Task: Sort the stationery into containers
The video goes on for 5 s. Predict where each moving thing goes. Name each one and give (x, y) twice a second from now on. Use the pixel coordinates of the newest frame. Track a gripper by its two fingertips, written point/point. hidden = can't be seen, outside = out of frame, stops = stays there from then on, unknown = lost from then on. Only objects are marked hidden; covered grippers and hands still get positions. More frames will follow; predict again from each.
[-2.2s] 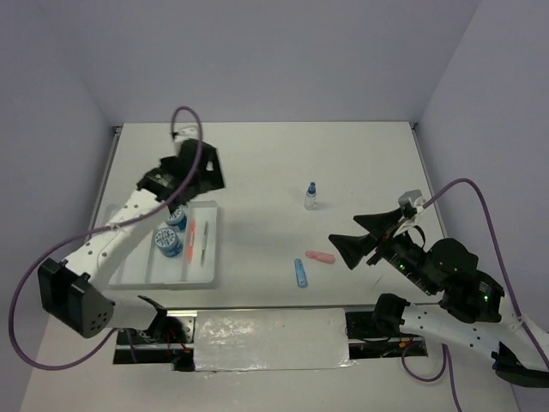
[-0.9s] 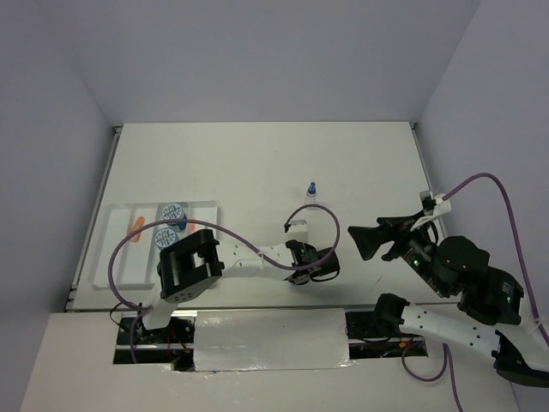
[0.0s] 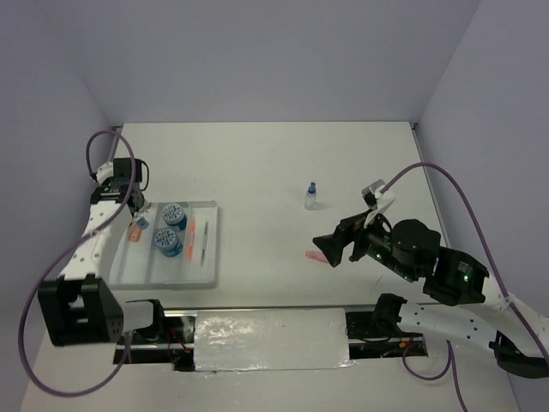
blue highlighter: (142, 221) (136, 233) (143, 230) hidden hidden hidden hidden hidden hidden hidden hidden
pink highlighter: (320, 257) (320, 257) (320, 257) (320, 257) (320, 257) (320, 257) (320, 257) (320, 257) (304, 248) (272, 232) (257, 226)
robot's left gripper: (132, 219)/(140, 213) (130, 230)/(138, 226) (121, 233)/(143, 221) (139, 188)/(171, 175) (268, 243)/(300, 245) (191, 213)/(223, 202) (185, 225)/(218, 223) (184, 222)/(217, 222) (180, 221)/(214, 220) (206, 226)/(230, 230) (237, 226)/(251, 235)
robot's right gripper: (312, 236)/(338, 219) (303, 239)/(328, 220) (299, 241)/(324, 221) (306, 232)/(332, 215) (354, 216)/(383, 210) (308, 251)/(335, 237) (307, 256)/(327, 244) (314, 262)/(325, 251) (303, 260)/(308, 254) (266, 218)/(274, 216) (253, 224)/(260, 225)

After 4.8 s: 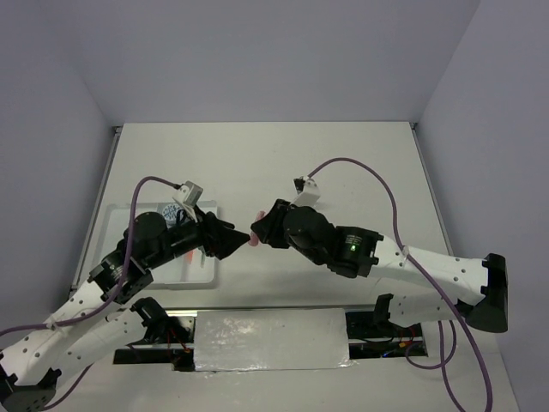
pink highlighter: (256, 228) (255, 224) (250, 221) hidden (135, 234) (134, 237) (135, 241) (136, 245) stops
robot's left gripper: (234, 225)/(249, 234) (243, 228)/(251, 234) (248, 230)/(251, 232) (188, 213)/(193, 213) (137, 231)/(143, 229) (131, 240)/(144, 234) (141, 214)/(171, 204) (289, 183)/(316, 193) (304, 180)/(323, 189) (308, 190)/(317, 193) (307, 188)/(316, 193)
robot's right gripper: (253, 224)/(261, 225) (252, 220)/(260, 222) (243, 219)/(251, 220) (289, 188)/(310, 197) (314, 207)/(338, 208) (306, 211)/(333, 205) (307, 211)/(335, 206) (339, 208)/(368, 207) (338, 216)/(368, 212) stops

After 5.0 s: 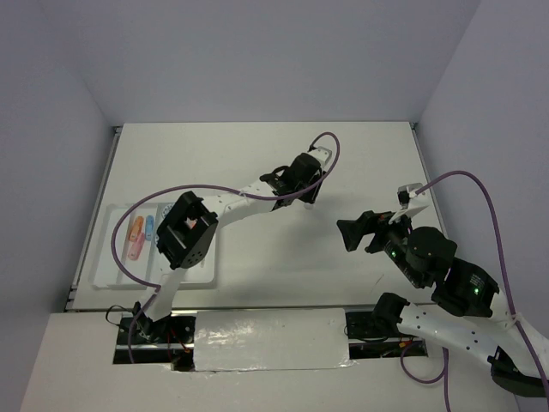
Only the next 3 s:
clear bottle with blue cap: (311, 196) (199, 158) hidden hidden (114, 226) stops
robot's left gripper: (307, 188)/(316, 193) (214, 147)/(226, 146) (104, 201)/(115, 197) (102, 228)/(113, 225) (92, 230)/(120, 221) (83, 195)/(118, 175) (101, 227)/(138, 218)
robot's right gripper: (337, 218)/(367, 212) (339, 217)/(370, 211) (330, 220)/(359, 211) (311, 220)/(339, 209) (304, 218)/(332, 205) (337, 197)/(371, 190) (397, 214)/(431, 209)

